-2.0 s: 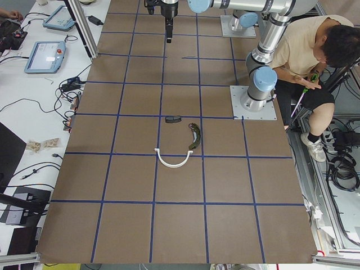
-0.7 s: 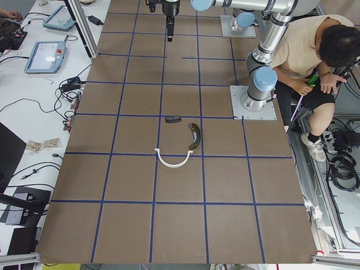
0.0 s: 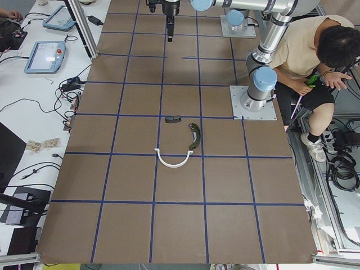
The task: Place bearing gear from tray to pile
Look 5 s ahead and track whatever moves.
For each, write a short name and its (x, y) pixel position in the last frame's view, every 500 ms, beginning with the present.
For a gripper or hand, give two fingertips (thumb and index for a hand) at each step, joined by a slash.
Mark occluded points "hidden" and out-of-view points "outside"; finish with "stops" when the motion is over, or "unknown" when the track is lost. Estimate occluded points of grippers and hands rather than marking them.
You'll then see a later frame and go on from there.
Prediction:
hand (person in beige shirt) on the left: (309, 80)/(312, 88) (309, 80)/(312, 88) (309, 80)/(312, 88) (309, 80)/(312, 88) (309, 81)/(314, 88) (309, 82)/(316, 88) (309, 81)/(318, 89) (310, 80)/(319, 90) (311, 80)/(319, 88) (311, 79)/(318, 85) (312, 78)/(318, 82)
hand (person in beige shirt) on the right: (351, 78)/(346, 88) (351, 77)/(344, 88) (350, 76)/(343, 88) (348, 72)/(343, 84) (332, 76)/(328, 86) (317, 79)/(314, 88) (315, 78)/(313, 85) (313, 77)/(311, 83) (313, 76)/(311, 82) stops

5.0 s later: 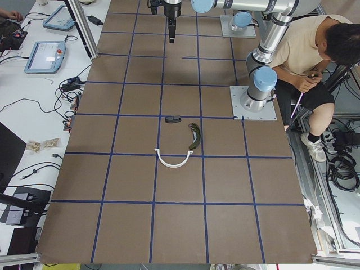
small black bearing gear A: hidden hidden (165, 47) (169, 55) (172, 59) (172, 59) (172, 59) (172, 59) (172, 59) (169, 64) (165, 73)
green-handled reacher stick: (298, 102) (296, 101) (293, 100) (291, 105) (290, 107) (290, 107) (294, 105) (311, 100) (327, 95) (332, 100) (328, 112)
hand (person in beige shirt) on the left: (312, 78)/(318, 82) (308, 76)/(313, 82) (304, 74)/(308, 82) (298, 76)/(300, 82) (295, 77)/(296, 82) (296, 76)/(298, 81) (299, 73)/(300, 77) (305, 62)/(307, 66) (310, 51)/(313, 56) (309, 50)/(311, 56) (302, 59)/(302, 66)
hand (person in beige shirt) on the right: (312, 75)/(310, 79) (309, 73)/(306, 78) (305, 71)/(303, 78) (300, 70)/(298, 77) (298, 69)/(297, 76) (300, 68)/(298, 75) (302, 68)/(302, 75) (308, 67)/(309, 75) (314, 67)/(316, 76) (313, 70)/(316, 79) (308, 78)/(311, 86)
robot's left gripper: (172, 43)/(171, 32) (172, 44)/(171, 32) (172, 44)/(172, 32) (172, 44)/(172, 33) (173, 47)/(171, 36) (168, 48)/(167, 37) (169, 52)/(169, 42) (171, 60)/(171, 51) (172, 62)/(172, 55) (170, 60)/(170, 58) (165, 61)/(165, 59)
robot's right gripper: outside (165, 28)/(165, 26) (164, 48)/(164, 46) (163, 49)/(163, 42) (161, 19)/(160, 11) outside outside outside outside outside outside

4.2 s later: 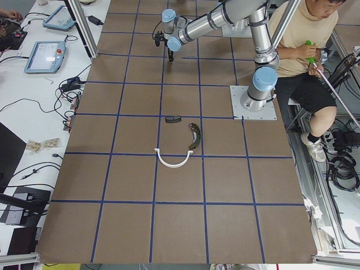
small black bearing gear A: (172, 59) (167, 68) (162, 78) (161, 94) (165, 121) (167, 125) (168, 129) stops
small black bearing gear B: hidden hidden hidden hidden (176, 8) (174, 34) (172, 53) hidden hidden (172, 62) (172, 62)
green-handled reacher stick: (335, 93) (331, 105) (326, 118) (318, 128) (300, 134) (301, 134) (302, 134) (304, 129) (315, 105) (326, 81) hidden
hand (person in beige shirt) on the left: (313, 46)/(316, 51) (306, 54)/(307, 61) (299, 63)/(299, 70) (293, 73)/(291, 80) (289, 82)/(285, 89) (289, 82)/(285, 89) (289, 82)/(285, 89) (289, 81)/(285, 88) (291, 77)/(289, 83) (292, 72)/(292, 79) outside
hand (person in beige shirt) on the right: (316, 66)/(319, 76) (311, 74)/(314, 82) (306, 81)/(309, 88) (303, 78)/(305, 84) (308, 50)/(303, 55) (314, 34)/(308, 37) (319, 22)/(314, 23) (322, 25)/(317, 26) (319, 39)/(314, 43) (316, 53)/(310, 60) (321, 49)/(317, 53)
robot's left gripper: (171, 62)/(171, 56) (169, 60)/(169, 57) (161, 68)/(162, 65) (160, 97)/(160, 94) (165, 122)/(166, 119) (165, 128)/(165, 123) (158, 119)/(160, 106) (158, 93)/(158, 81) (163, 73)/(162, 63) (169, 65)/(170, 56) (171, 66)/(172, 58)
robot's right gripper: outside outside outside outside (175, 6)/(176, 5) (171, 38)/(172, 36) (172, 55)/(172, 52) (163, 44)/(166, 36) (164, 3)/outside outside outside

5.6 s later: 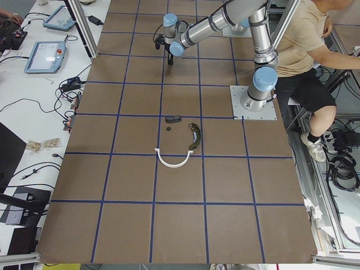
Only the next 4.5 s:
small black bearing gear B: (172, 62) (165, 69) (159, 78) (159, 102) (159, 125) (160, 133) (162, 132) stops
hand (person in beige shirt) on the left: outside outside (352, 74)/(354, 79) (347, 75)/(350, 81) (343, 77)/(345, 82) (342, 77)/(344, 82) (343, 76)/(345, 82) (344, 76)/(346, 82) outside outside
robot's left gripper: (170, 66)/(171, 62) (168, 66)/(168, 64) (160, 80)/(160, 78) (158, 112)/(159, 109) (161, 131)/(162, 127) (161, 135)/(164, 127) (158, 128)/(161, 116) (153, 89)/(156, 77) (163, 58)/(165, 46) (170, 49)/(171, 37)

